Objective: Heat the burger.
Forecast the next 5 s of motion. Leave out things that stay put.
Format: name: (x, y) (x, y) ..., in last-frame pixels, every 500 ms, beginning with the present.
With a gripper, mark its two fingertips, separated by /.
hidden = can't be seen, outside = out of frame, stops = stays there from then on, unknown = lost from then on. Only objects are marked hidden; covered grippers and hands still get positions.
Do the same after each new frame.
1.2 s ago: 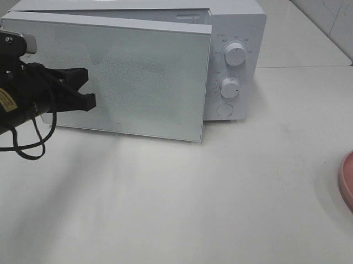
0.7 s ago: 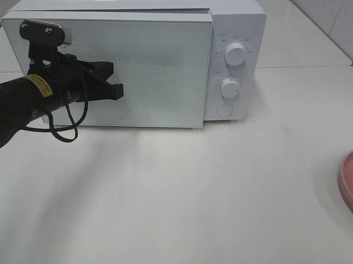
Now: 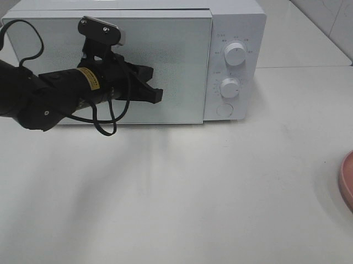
black robot gripper: (152, 72)/(162, 95) (175, 67)/(186, 89) (204, 95)/(204, 114) (182, 124)/(175, 148) (111, 124)/(102, 148) (56, 108)/(50, 117) outside outside outside outside outside

